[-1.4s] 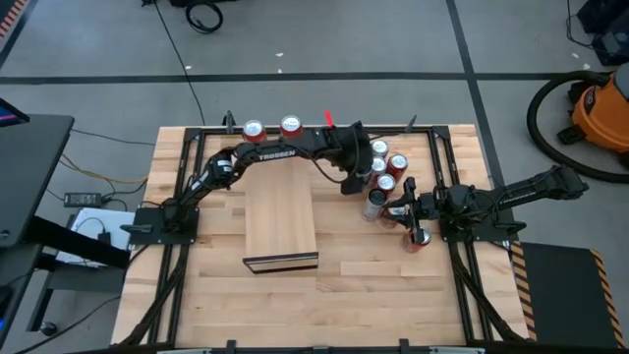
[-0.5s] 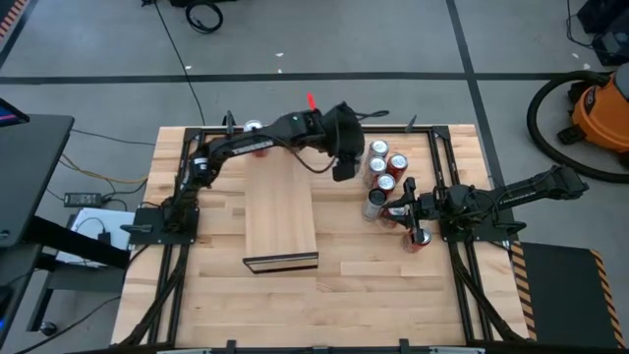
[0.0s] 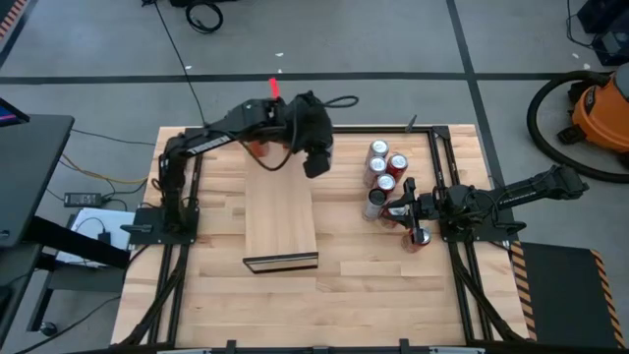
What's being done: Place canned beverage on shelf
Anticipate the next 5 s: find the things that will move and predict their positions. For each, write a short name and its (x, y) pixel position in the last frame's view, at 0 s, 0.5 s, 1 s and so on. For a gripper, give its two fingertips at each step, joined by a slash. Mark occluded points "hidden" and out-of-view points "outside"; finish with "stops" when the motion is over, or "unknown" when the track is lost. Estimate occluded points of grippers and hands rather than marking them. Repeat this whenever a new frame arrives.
robot's left gripper: (323, 136)/(329, 153) (289, 141)/(299, 158) (280, 136)/(291, 153) (265, 140)/(277, 155) (250, 142)/(265, 150) (245, 144)/(262, 150) (249, 145)/(266, 155) (252, 144)/(270, 157) (257, 135)/(274, 150) (267, 130)/(279, 152) (253, 156)/(254, 179)

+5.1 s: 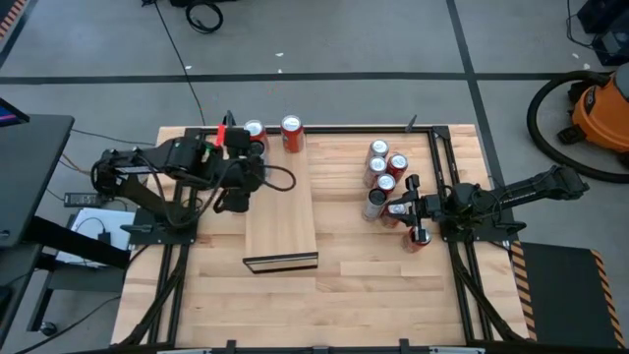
robot's left gripper: (255, 156)/(255, 179) (259, 150)/(252, 171) (255, 143)/(248, 164) (258, 142)/(255, 163) (255, 143)/(260, 164) (260, 142)/(269, 162) (268, 144)/(266, 165) (267, 144)/(265, 163) (267, 142)/(271, 155) (266, 138)/(272, 148) (264, 135)/(272, 142)

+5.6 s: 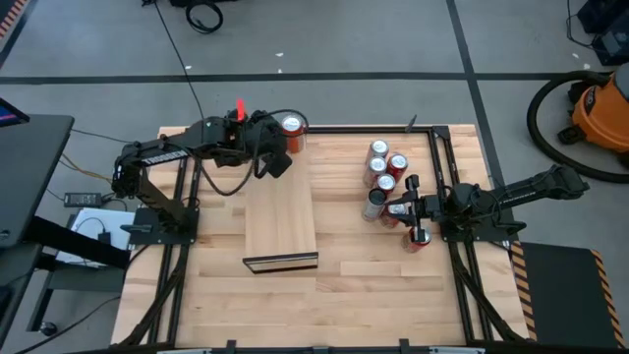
robot's left gripper: (265, 132)/(277, 144) (259, 133)/(268, 148) (262, 125)/(273, 149) (262, 122)/(270, 147) (258, 127)/(267, 150) (259, 134)/(267, 153) (253, 135)/(264, 151) (250, 135)/(263, 153) (261, 120)/(275, 142) (312, 145)/(319, 171) (343, 159)/(347, 184)
robot's right gripper: (384, 213)/(383, 204) (384, 213)/(383, 204) (384, 214)/(383, 204) (384, 214)/(383, 204) (384, 214)/(383, 204) (384, 214)/(383, 204) (384, 214)/(383, 204) (384, 214)/(383, 204) (384, 213)/(383, 204) (378, 207)/(379, 197) (384, 199)/(386, 191)

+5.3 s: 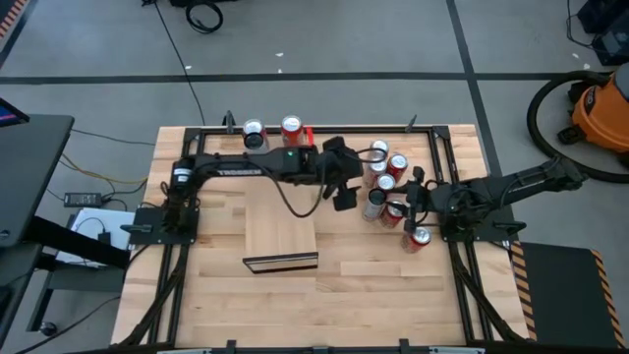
silver can with black top: (374, 205) (370, 201) (366, 198) (366, 197) (365, 195) (364, 193) (363, 191) (363, 189) (363, 186) stops
robot's left gripper: (355, 162)/(360, 186) (360, 166)/(365, 190) (364, 173)/(366, 197) (366, 176)/(367, 200) (366, 168)/(369, 191) (368, 168)/(370, 191) (369, 174)/(369, 198) (365, 175)/(365, 198) (366, 169)/(368, 192) (369, 160)/(375, 182) (368, 163)/(373, 184)
robot's right gripper: (384, 202)/(386, 191) (383, 196)/(387, 183) (378, 190)/(384, 178) (379, 184)/(385, 173) (376, 200)/(379, 187) (378, 181)/(385, 169) (374, 197)/(377, 184) (367, 206)/(369, 193) (371, 193)/(376, 180) (377, 195)/(381, 183) (378, 196)/(382, 183)

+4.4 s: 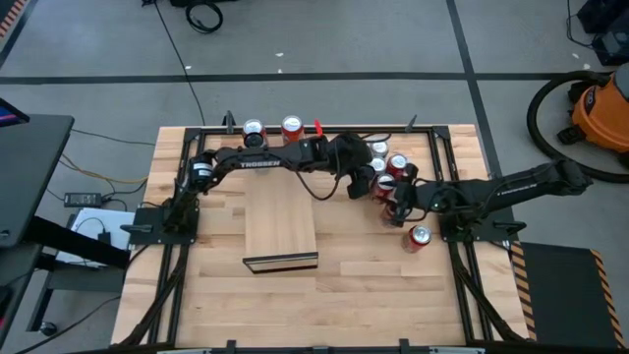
silver can with black top: (362, 183) (363, 184) (363, 183) (361, 180) (360, 180) (354, 175) (335, 170) (310, 167) (293, 152) stops
robot's left gripper: (367, 159)/(373, 180) (368, 164)/(374, 184) (373, 162)/(375, 185) (367, 161)/(371, 181) (367, 165)/(370, 183) (360, 159)/(362, 175) (338, 142)/(341, 161) (314, 147)/(318, 166) (289, 129)/(298, 145) (284, 127)/(295, 141) (290, 132)/(302, 145)

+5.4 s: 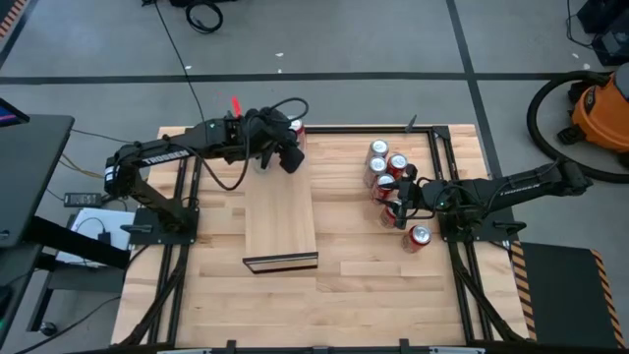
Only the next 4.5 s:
silver soda can with red print: (376, 155) (376, 155) (376, 155) (376, 155) (376, 155) (376, 155) (377, 155) (377, 155) (367, 159) (354, 190)
robot's left gripper: (284, 130)/(297, 142) (283, 131)/(298, 145) (290, 122)/(304, 140) (320, 153)/(323, 177) (322, 175)/(322, 198) (315, 169)/(318, 191) (312, 168)/(315, 190) stops
robot's right gripper: (376, 199)/(379, 186) (376, 199)/(379, 186) (376, 198)/(379, 185) (380, 191)/(385, 179) (372, 177)/(379, 161) (370, 150)/(384, 135) (371, 152)/(383, 136) (372, 155)/(383, 143) (362, 153)/(371, 137) (350, 199)/(351, 179)

